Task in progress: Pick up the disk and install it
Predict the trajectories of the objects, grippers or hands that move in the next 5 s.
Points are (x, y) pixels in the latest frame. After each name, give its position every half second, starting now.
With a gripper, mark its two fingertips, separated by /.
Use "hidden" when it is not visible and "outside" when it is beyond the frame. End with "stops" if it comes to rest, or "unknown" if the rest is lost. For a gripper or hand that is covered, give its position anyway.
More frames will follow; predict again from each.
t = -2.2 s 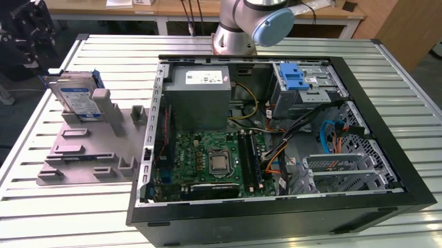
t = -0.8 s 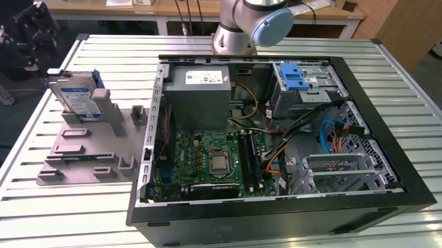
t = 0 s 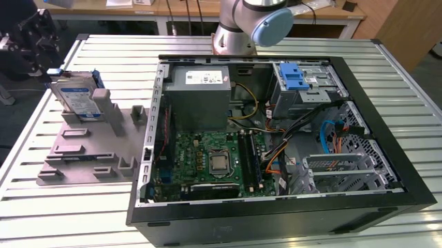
gripper: (62, 67)/(51, 85) (63, 70)/(52, 87) (63, 72)/(53, 89) (64, 73)/(54, 90) (65, 74)/(54, 91) (65, 75)/(55, 92) (66, 76)/(55, 93) stops

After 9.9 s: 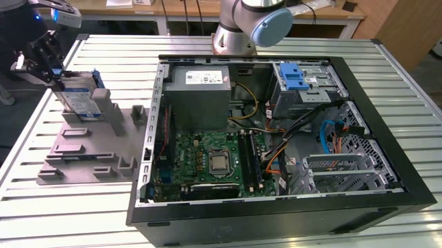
hard disk in blue caddy: (80, 96) (80, 96) (80, 96) (80, 96) (79, 94) (79, 93) (78, 92) (77, 90) (76, 89) stops
gripper: (67, 85)/(62, 93) (67, 85)/(62, 93) (67, 85)/(62, 93) (67, 85)/(62, 93) (66, 84)/(61, 92) (65, 82)/(60, 90) (64, 81)/(59, 89) (63, 79)/(58, 87) (62, 78)/(57, 86) (61, 76)/(56, 85) (60, 74)/(55, 83)

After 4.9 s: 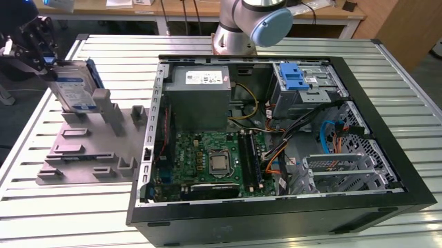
hard disk in blue caddy: (75, 87) (73, 84) (71, 81) (70, 78) (68, 76) (67, 73) (66, 71) (65, 69) (63, 66) (62, 64) (60, 61)
gripper: (60, 75)/(55, 83) (58, 71)/(53, 79) (56, 68)/(50, 76) (54, 65)/(48, 73) (52, 62)/(46, 70) (50, 59)/(45, 68) (49, 57)/(43, 65) (48, 55)/(41, 63) (46, 52)/(40, 60) (44, 49)/(38, 58) (42, 47)/(36, 55)

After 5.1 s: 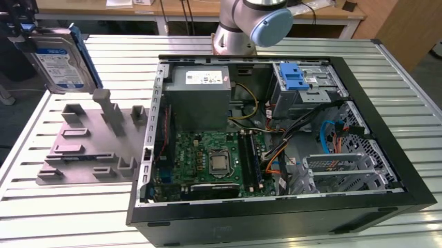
hard disk in blue caddy: (60, 61) (58, 57) (56, 53) (54, 49) (52, 44) (48, 38) (44, 31) (40, 25) (37, 20) (33, 14) (33, 14)
gripper: (42, 46)/(36, 55) (40, 43)/(33, 51) (37, 38)/(30, 46) (34, 34)/(27, 42) (30, 28)/(23, 36) (26, 22)/(18, 29) (21, 14)/(13, 21) (17, 7)/(8, 15) (13, 1)/(4, 9) outside outside

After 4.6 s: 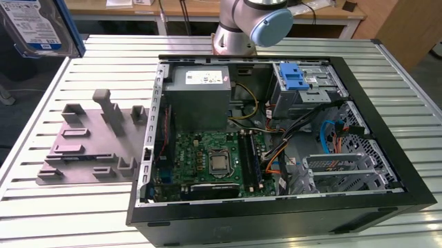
hard disk in blue caddy: (32, 12) (33, 15) (34, 17) (35, 20) (36, 22) (39, 24) (42, 25) (45, 27) (49, 30) (56, 31) (64, 33)
gripper: outside outside outside outside outside (14, 0)/(4, 8) (17, 3)/(7, 11) (18, 5)/(8, 14) (22, 8)/(12, 17) (29, 10)/(20, 19) (38, 12)/(29, 21)

